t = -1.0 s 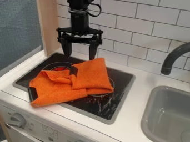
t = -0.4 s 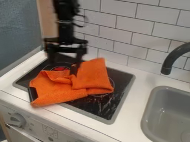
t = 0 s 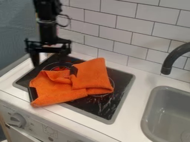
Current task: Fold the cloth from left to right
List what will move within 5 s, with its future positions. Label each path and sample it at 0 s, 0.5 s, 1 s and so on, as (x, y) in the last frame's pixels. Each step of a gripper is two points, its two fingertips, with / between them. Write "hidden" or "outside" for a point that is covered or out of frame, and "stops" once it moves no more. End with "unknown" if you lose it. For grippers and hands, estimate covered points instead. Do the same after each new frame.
orange cloth: (72, 82) (72, 82) (72, 82) (72, 82) (74, 82) (75, 82) (72, 82) (70, 80) (75, 78) (82, 76) (86, 75)
black robot gripper: (36, 67)/(62, 66) (26, 77)/(51, 79) (23, 84)/(47, 87) (24, 90)/(46, 92) (33, 91)/(45, 92) (39, 92)/(43, 92) (34, 94)/(37, 94) (28, 83)/(31, 83) (37, 69)/(41, 69) (71, 64)/(75, 63) (88, 66)/(94, 65)

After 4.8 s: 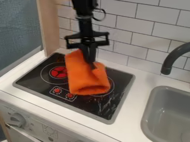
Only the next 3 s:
black robot gripper: (88, 63)/(92, 63) (87, 70)/(96, 69) (83, 73)/(101, 73) (81, 71)/(105, 70) (80, 58)/(105, 57) (79, 46)/(104, 45) (79, 46)/(104, 45)

